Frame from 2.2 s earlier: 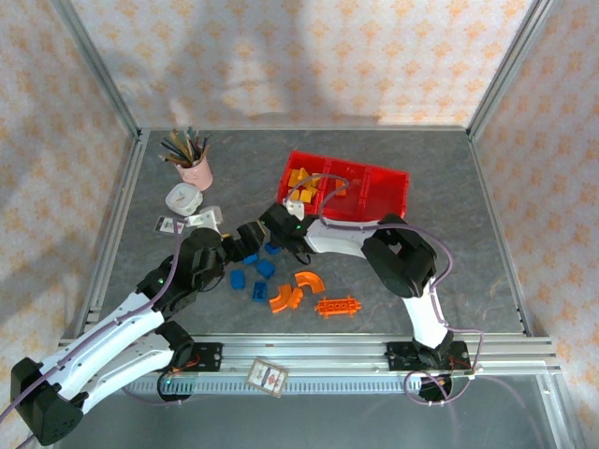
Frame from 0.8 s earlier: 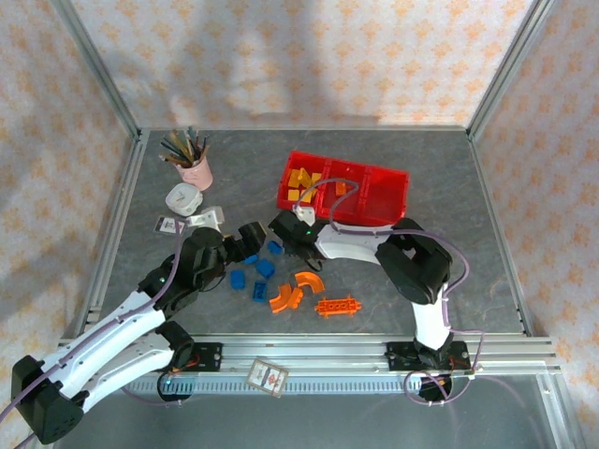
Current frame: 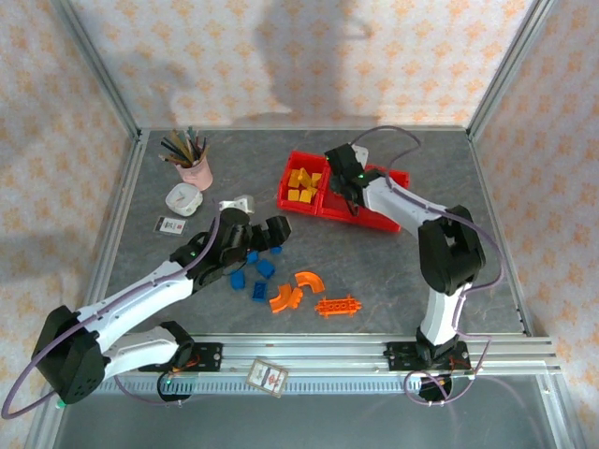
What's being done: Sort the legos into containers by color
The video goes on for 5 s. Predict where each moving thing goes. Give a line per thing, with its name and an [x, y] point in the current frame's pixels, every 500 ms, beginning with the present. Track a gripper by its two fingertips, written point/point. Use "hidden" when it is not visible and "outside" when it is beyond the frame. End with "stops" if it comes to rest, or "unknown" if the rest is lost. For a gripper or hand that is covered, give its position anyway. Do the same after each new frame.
orange curved piece: [311, 281] [311, 281] [311, 281] [311, 281] [311, 281] [310, 280] [311, 277] [325, 241] [342, 194] hidden [348, 191]
robot's left gripper: [257, 231]/[285, 223] [261, 226]/[289, 218] [247, 228]/[274, 220] [234, 243]/[260, 233] [232, 245]/[258, 234] [232, 245]/[258, 234] [232, 246]/[258, 235] [235, 242]/[262, 232] [250, 227]/[278, 218] [255, 220]/[283, 212] [243, 225]/[271, 217]
robot's right gripper: [339, 180]/[350, 182] [333, 176]/[349, 179] [310, 217]/[330, 216] [302, 267]/[324, 260] [310, 286]/[332, 278] [310, 290]/[330, 282] [312, 284]/[325, 280] [319, 256]/[330, 254] [343, 189]/[354, 191] [340, 180]/[357, 182] [315, 210]/[337, 210]

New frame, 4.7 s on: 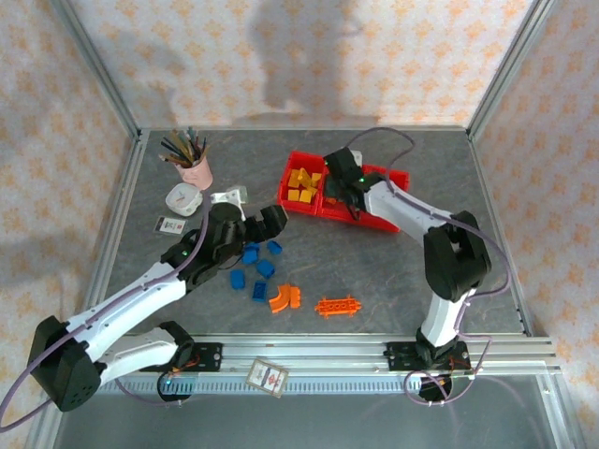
robot's left gripper: [254, 219]/[281, 210] [235, 234]/[262, 225] [224, 244]/[251, 234] [223, 248]/[250, 237] [223, 249]/[250, 238] [223, 249]/[250, 238] [223, 249]/[250, 238] [231, 247]/[258, 237] [245, 234]/[273, 226] [245, 230]/[273, 221] [225, 234]/[252, 222]
robot's right gripper: [332, 186]/[351, 188] [304, 231]/[327, 230] [286, 266]/[309, 263] [287, 291]/[305, 288] [297, 294]/[310, 292] [298, 294]/[310, 293] [300, 291]/[308, 290] [317, 246]/[325, 246] [344, 183]/[352, 184] [336, 179]/[352, 180] [306, 220]/[328, 219]

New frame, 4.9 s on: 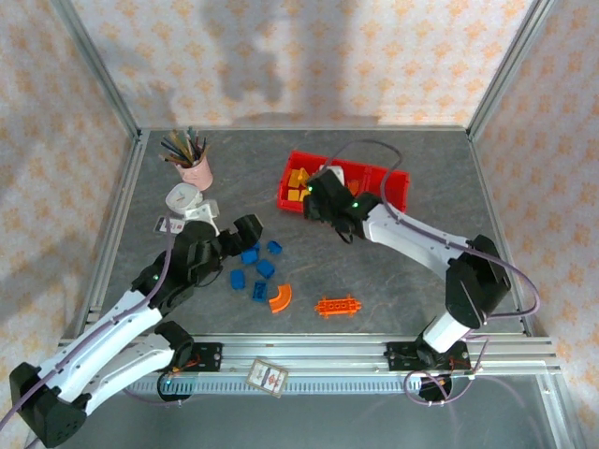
orange curved piece: [282, 298] [282, 298] [282, 298] [282, 298] [280, 297] [289, 275] [341, 193] hidden hidden [347, 191] [347, 191]
robot's left gripper: [229, 230]/[256, 219] [212, 250]/[238, 237] [208, 258]/[235, 245] [210, 259]/[236, 246] [211, 260]/[238, 247] [216, 257]/[243, 245] [238, 238]/[265, 229] [246, 228]/[274, 220] [243, 225]/[271, 217] [245, 244]/[271, 236] [256, 261]/[282, 252]
robot's right gripper: [311, 204]/[333, 203] [288, 263]/[311, 262] [281, 283]/[300, 285] [286, 289]/[297, 290] [288, 291]/[291, 291] [299, 268]/[299, 268] [353, 191]/[353, 191] [349, 175]/[359, 177] [339, 191]/[360, 194] [339, 260]/[365, 260] [333, 303]/[364, 302]

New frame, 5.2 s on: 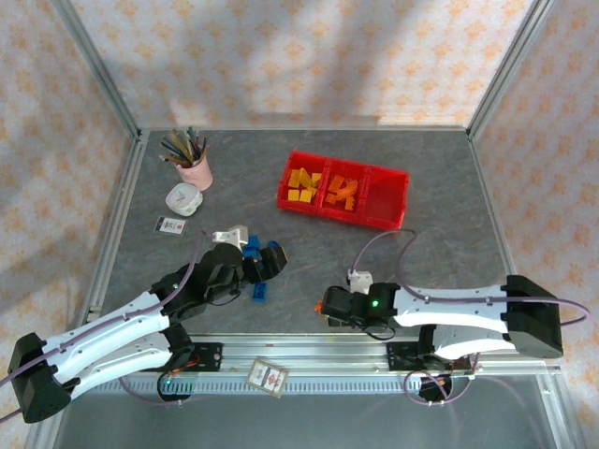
long orange chassis piece: [338, 306] hidden hidden [345, 277] [343, 261] [338, 220] [338, 190] hidden hidden [337, 191] [337, 191]
robot's left gripper: [257, 261]/[283, 253] [254, 261]/[280, 252] [252, 261]/[279, 251] [253, 261]/[280, 252] [252, 260]/[279, 251] [245, 240]/[273, 230] [248, 225]/[277, 217] [245, 222]/[273, 214] [228, 235]/[257, 225] [217, 246]/[246, 235] [216, 246]/[245, 235]
robot's right gripper: [337, 312]/[370, 311] [338, 307]/[373, 306] [341, 275]/[375, 276] [340, 271]/[362, 269] [342, 271]/[351, 270] [337, 208]/[346, 209] [339, 177]/[354, 179] [320, 189]/[342, 191] [282, 227]/[306, 225] [267, 247]/[292, 242] [267, 248]/[287, 242]

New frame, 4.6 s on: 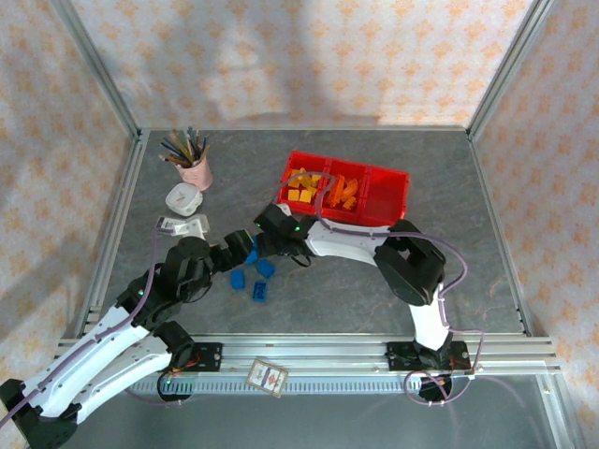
robot's left gripper: [217, 246]/[245, 234] [216, 246]/[245, 235] [216, 246]/[245, 235] [222, 247]/[251, 237] [250, 243]/[279, 236] [278, 236]/[307, 231] [280, 231]/[309, 227] [251, 233]/[280, 227] [219, 246]/[248, 235] [209, 253]/[237, 240] [209, 253]/[237, 240]
robot's right gripper: [265, 246]/[289, 240] [267, 248]/[285, 242] [272, 246]/[281, 243] [288, 235]/[294, 234] [351, 195]/[358, 196] [385, 192]/[391, 195] [373, 182]/[388, 187] [318, 205]/[338, 205] [271, 251]/[295, 244] [257, 268]/[279, 258] [262, 267]/[274, 262]

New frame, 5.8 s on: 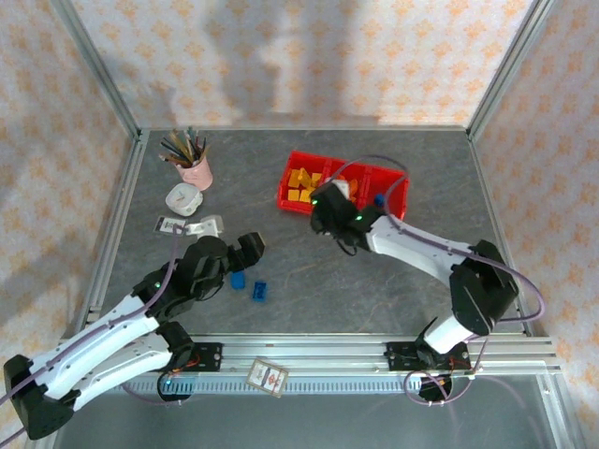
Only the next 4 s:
robot's left gripper: [227, 247]/[257, 237] [254, 234]/[283, 227] [260, 231]/[289, 225] [255, 228]/[284, 221] [235, 239]/[264, 230] [218, 247]/[246, 236] [205, 251]/[232, 237] stops
robot's right gripper: [318, 217]/[327, 217] [381, 186]/[390, 190] [376, 187]/[393, 193] [356, 179]/[378, 186] [306, 212]/[330, 213] [263, 245]/[289, 240] [239, 239]/[265, 234] [246, 240]/[266, 237] [255, 238]/[267, 236]

